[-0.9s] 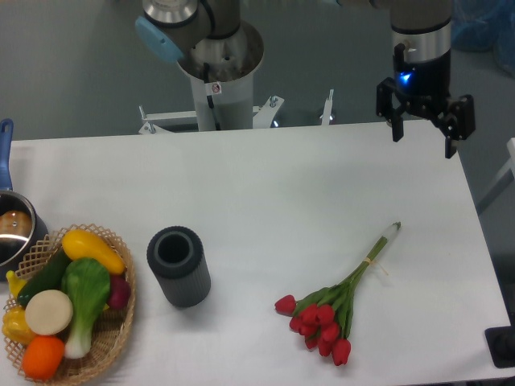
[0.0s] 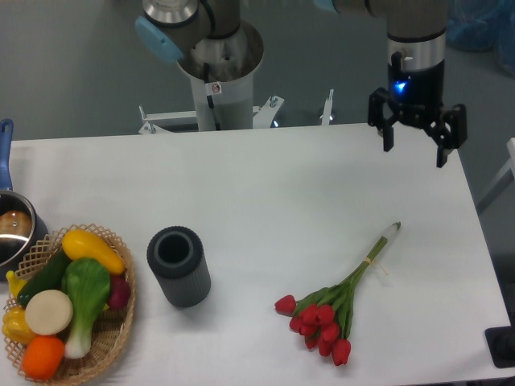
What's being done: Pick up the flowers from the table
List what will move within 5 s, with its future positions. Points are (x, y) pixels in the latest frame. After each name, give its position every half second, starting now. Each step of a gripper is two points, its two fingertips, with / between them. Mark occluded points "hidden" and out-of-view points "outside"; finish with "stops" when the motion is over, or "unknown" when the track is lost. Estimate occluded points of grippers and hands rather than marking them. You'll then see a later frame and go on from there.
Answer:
bouquet of red tulips: (336, 302) (336, 302) (336, 302) (336, 302) (336, 302) (336, 302) (336, 302) (336, 303) (338, 304) (339, 307) (344, 310)
gripper: (439, 162)/(391, 147) (430, 191)/(379, 179) (405, 245)/(361, 226) (408, 264)/(365, 243) (405, 272)/(363, 250) (394, 279)/(356, 255) (376, 283)/(340, 258) (370, 284)/(348, 268) (363, 279)/(356, 274) (364, 279)/(359, 276) (375, 282)/(368, 279)

